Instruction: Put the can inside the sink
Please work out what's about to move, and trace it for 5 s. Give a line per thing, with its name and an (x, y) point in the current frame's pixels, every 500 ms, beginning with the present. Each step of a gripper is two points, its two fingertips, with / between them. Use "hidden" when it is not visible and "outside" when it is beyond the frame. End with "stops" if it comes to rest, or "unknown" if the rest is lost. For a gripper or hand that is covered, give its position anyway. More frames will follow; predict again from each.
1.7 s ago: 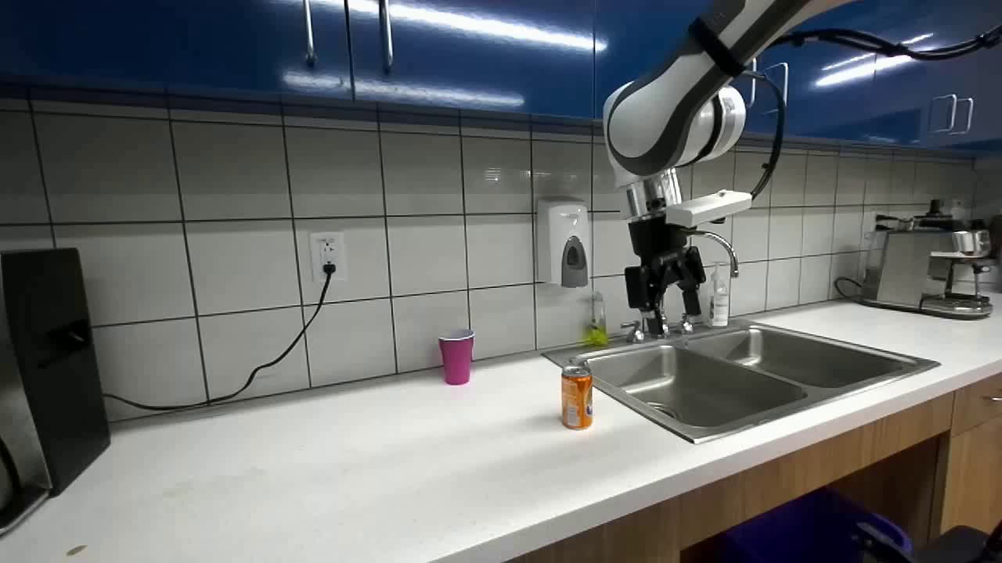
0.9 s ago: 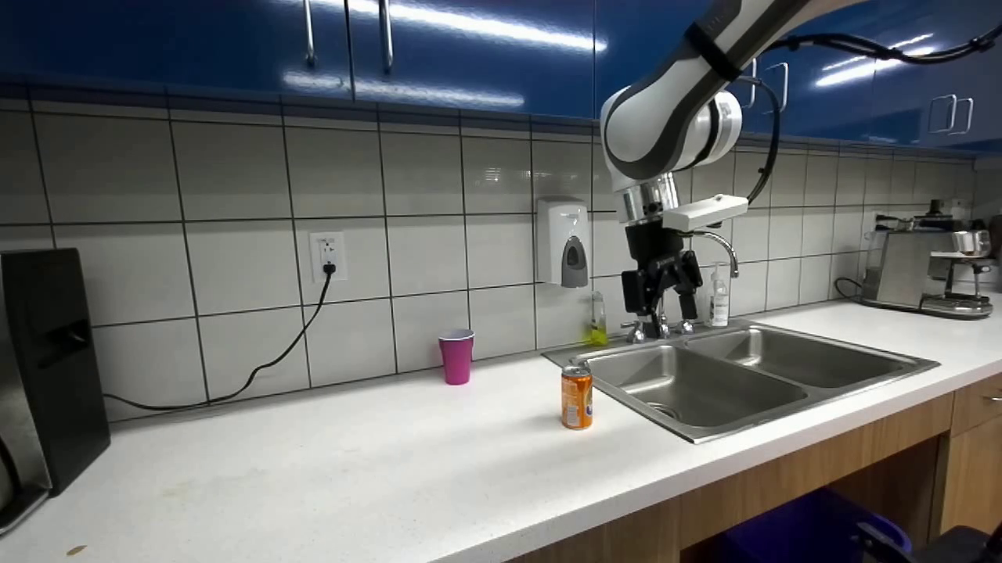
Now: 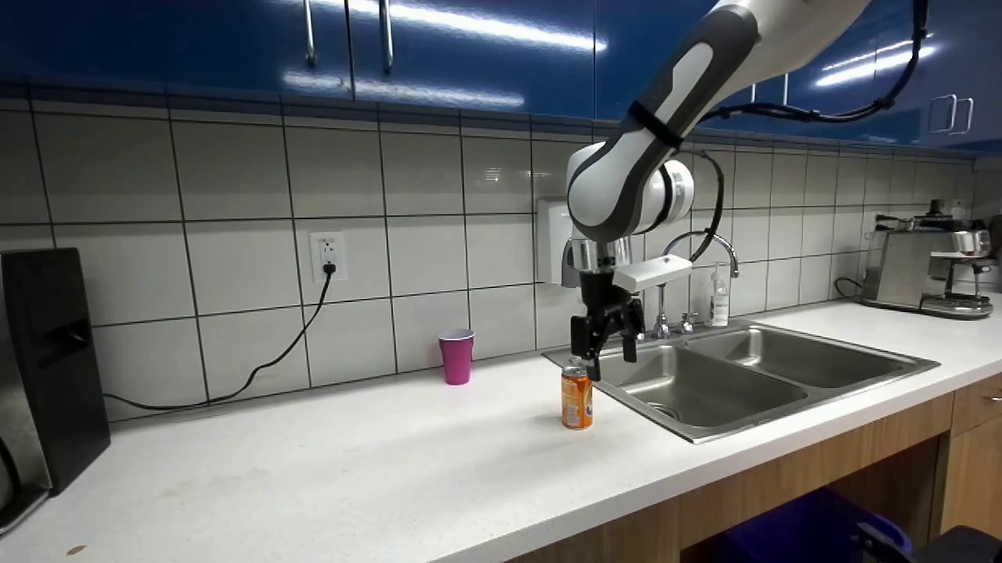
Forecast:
orange soda can: (576, 397) (576, 397) (576, 397) (576, 397) (576, 397) (576, 397) (577, 396) (581, 394) (578, 389) (576, 370) (589, 357)
gripper: (627, 361)/(597, 379) (603, 365)/(573, 383) (597, 366)/(567, 383) (591, 365)/(562, 382) (593, 367)/(564, 385) (591, 372)/(562, 390) (592, 377)/(566, 394) (588, 382)/(569, 395) (587, 379)/(567, 391) (586, 358)/(565, 370) (590, 348)/(568, 359)

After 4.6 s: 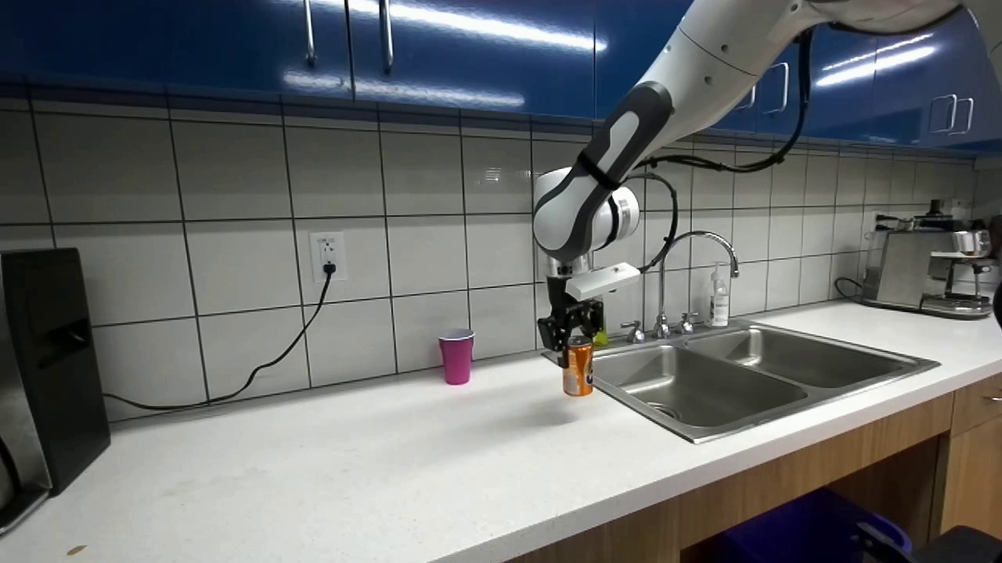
orange soda can: (576, 366) (592, 355) (608, 344) (624, 334) (644, 333) (663, 331) (678, 330) (679, 332) (683, 344) (687, 356) (693, 366)
gripper: (586, 355)/(565, 366) (592, 348)/(569, 358) (607, 338)/(584, 348) (637, 321)/(613, 331) (672, 316)/(646, 325) (690, 320)/(663, 329) (690, 320)/(663, 329) (690, 322)/(663, 331) (697, 335)/(670, 343) (703, 349)/(676, 356) (706, 359)/(680, 364)

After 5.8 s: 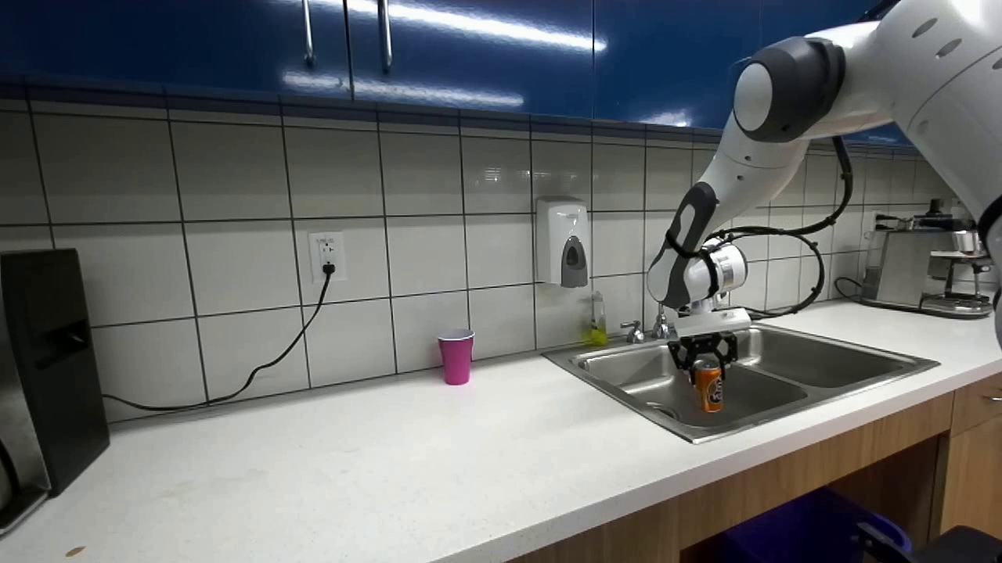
orange soda can: (708, 386) (711, 402) (709, 410) stops
gripper: (721, 378)/(695, 382) (724, 397)/(698, 401) (723, 407)/(697, 411) (724, 407)/(697, 411) (727, 398)/(689, 405) (722, 382)/(684, 388) (714, 369)/(678, 377) (706, 365)/(673, 375) (725, 362)/(690, 371) (741, 357)/(705, 366) (749, 352)/(712, 362)

